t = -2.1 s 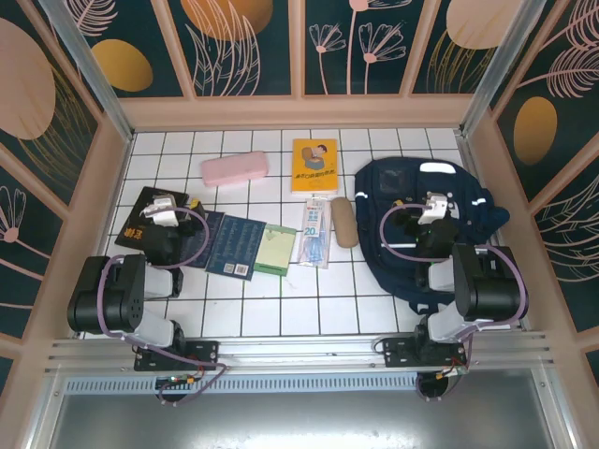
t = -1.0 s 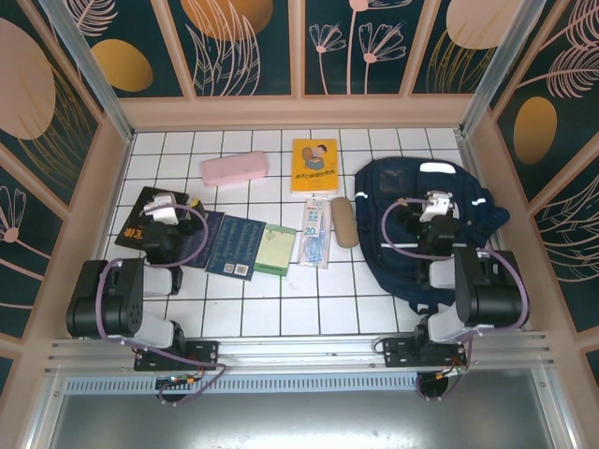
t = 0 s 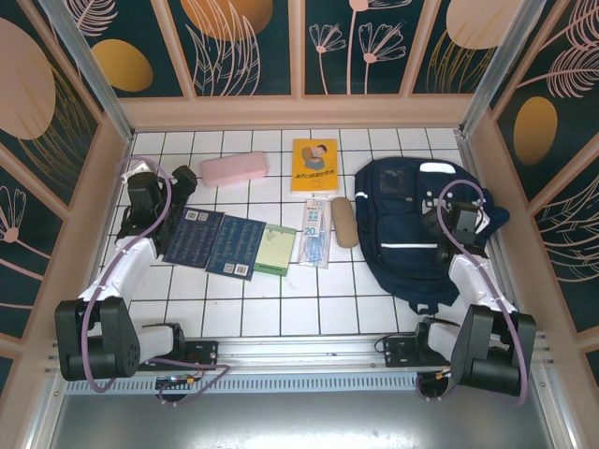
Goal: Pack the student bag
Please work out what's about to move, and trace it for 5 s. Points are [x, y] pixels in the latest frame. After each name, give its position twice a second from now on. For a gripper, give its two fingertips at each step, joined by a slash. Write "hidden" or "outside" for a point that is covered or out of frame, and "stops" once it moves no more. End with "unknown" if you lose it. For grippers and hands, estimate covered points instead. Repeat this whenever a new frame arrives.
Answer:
navy backpack: [418, 229] [385, 207] [371, 201] [370, 201] [370, 201] [370, 201] [357, 201] [333, 203] [325, 204] stops
yellow book: [314, 166] [305, 154] [301, 148] [300, 147] [300, 147] [300, 147] [300, 147] [300, 146] stops
brown glasses case: [344, 222] [309, 202] [296, 195] [295, 195] [295, 195] [295, 195] [295, 195] hidden hidden hidden hidden
robot's left gripper: [159, 191]/[184, 173] [181, 192]/[206, 176] [215, 199]/[241, 187] [257, 211]/[279, 202] [289, 225]/[308, 217] [309, 228]/[317, 225] [301, 213]/[301, 213] [256, 186]/[256, 186] [257, 189]/[272, 187] [301, 216]/[315, 217] [337, 227]/[350, 229]
robot's right gripper: [436, 216]/[458, 241] [374, 210]/[397, 229] [340, 203]/[367, 215] [367, 188]/[396, 200] [382, 194]/[410, 206] [382, 198]/[411, 210] [383, 197]/[411, 210] [368, 201]/[396, 212] [362, 218]/[384, 227] [366, 230]/[381, 238] [381, 225]/[395, 235]

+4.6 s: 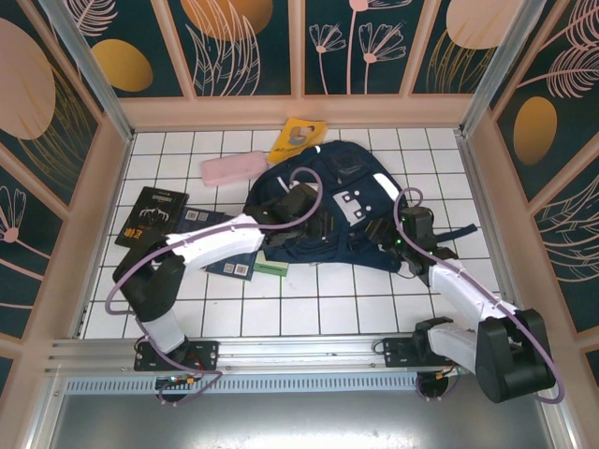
robot's left gripper: [312, 221]/[325, 222] [341, 229]/[353, 231] [350, 248]/[351, 248] [341, 249]/[350, 253] [339, 237]/[353, 242] [353, 259]/[362, 264] [324, 240]/[337, 247] [317, 236]/[330, 244] [320, 229]/[336, 238] [318, 224]/[331, 233] [314, 217]/[327, 223]
robot's right gripper: [371, 228]/[386, 238] [381, 225]/[395, 235] [382, 224]/[396, 235] [381, 226]/[396, 237] [378, 231]/[392, 242] [379, 231]/[393, 242] [380, 238]/[392, 248] [380, 231]/[381, 231] [375, 215]/[376, 215] stops

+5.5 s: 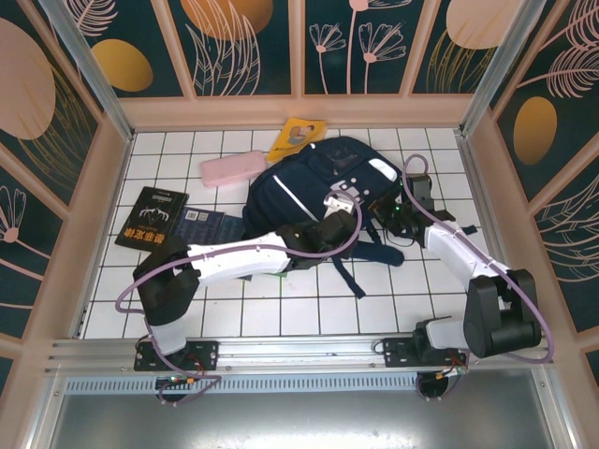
navy backpack: [321, 198] [321, 198] [319, 196] [318, 194] [317, 194] [322, 194] [329, 193] [339, 191] [360, 191] stops
robot's left gripper: [336, 229]/[349, 233] [348, 242]/[359, 243] [345, 241]/[358, 242] [345, 230]/[356, 230] [342, 229]/[343, 229] [321, 236]/[321, 236] [283, 246]/[283, 246] [312, 243]/[312, 243] [363, 234]/[363, 235] [357, 248]/[357, 248] [357, 250]/[357, 250]
robot's right gripper: [372, 210]/[372, 210] [370, 209]/[370, 210] [368, 206]/[368, 207] [367, 204]/[367, 205] [369, 208]/[369, 209] [374, 207]/[374, 208] [385, 209]/[386, 210] [398, 195]/[399, 197] [394, 193]/[406, 209] [373, 226]/[384, 242] [376, 240]/[377, 241]

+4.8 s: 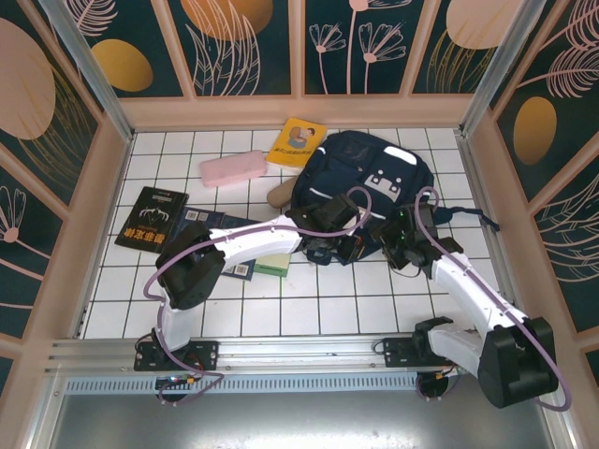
navy backpack: [361, 194] [365, 194] [374, 196] [383, 199] [390, 203] stops
robot's left gripper: [357, 250]/[357, 250] [352, 247]/[352, 247] [324, 223]/[324, 223] [334, 219]/[334, 219] [347, 245]/[347, 245] [340, 249]/[343, 251] [336, 249]/[341, 253] [338, 251]/[343, 254] [338, 254]/[339, 254] [324, 238]/[324, 238] [322, 217]/[322, 217]
robot's right gripper: [374, 235]/[384, 251] [386, 230]/[387, 231] [412, 225]/[412, 225] [415, 217]/[422, 228] [375, 231]/[385, 243] [367, 241]/[375, 256] [366, 242]/[374, 257] [366, 242]/[374, 256] [370, 246]/[374, 253] [384, 242]/[384, 242] [399, 232]/[399, 232]

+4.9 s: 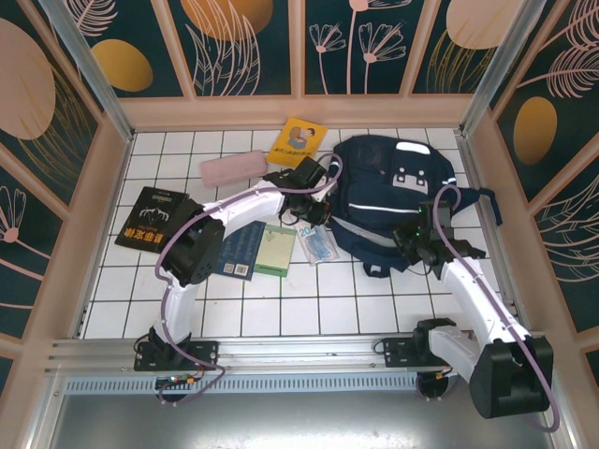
robot's left gripper: [321, 216]/[321, 217] [329, 228]/[329, 228] [341, 243]/[341, 243] [340, 245]/[340, 245] [339, 246]/[339, 246] [331, 229]/[331, 229] [323, 206]/[323, 207] [317, 186]/[317, 187] [307, 179]/[321, 183] [315, 182]/[329, 181] [326, 185]/[336, 184]
robot's right gripper: [396, 235]/[397, 236] [409, 213]/[416, 224] [367, 233]/[377, 248] [356, 237]/[364, 257] [361, 249]/[365, 263] [375, 251]/[375, 252] [376, 243]/[376, 244] [339, 226]/[340, 226] [317, 215]/[327, 222] [373, 204]/[384, 210] [357, 230]/[368, 235]

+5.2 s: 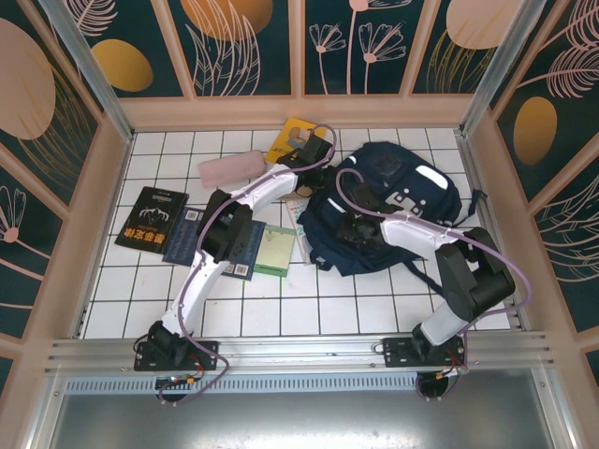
green notebook: [275, 250] [275, 250] [275, 250] [275, 250] [275, 250] [277, 249] [285, 246] [291, 243] [291, 243] [291, 243] [291, 249]
blue book with QR codes: [236, 247] [236, 247] [236, 247] [236, 247] [236, 247] [238, 246] [247, 242] [251, 242] [250, 239] [242, 249] [242, 249]
robot's left gripper: [327, 182]/[337, 181] [305, 172]/[320, 171] [267, 212]/[279, 210] [246, 237]/[257, 233] [235, 254]/[247, 245] [216, 247]/[230, 241] [235, 252]/[244, 246] [233, 246]/[244, 240] [231, 247]/[238, 242] [222, 251]/[234, 244] [218, 254]/[231, 247]
robot's right gripper: [342, 232]/[353, 235] [331, 219]/[345, 222] [300, 225]/[314, 225] [287, 233]/[300, 232] [274, 227]/[287, 225] [253, 240]/[265, 237] [271, 236]/[283, 234] [262, 228]/[275, 227] [261, 232]/[274, 231] [258, 234]/[270, 233] [257, 240]/[269, 241]

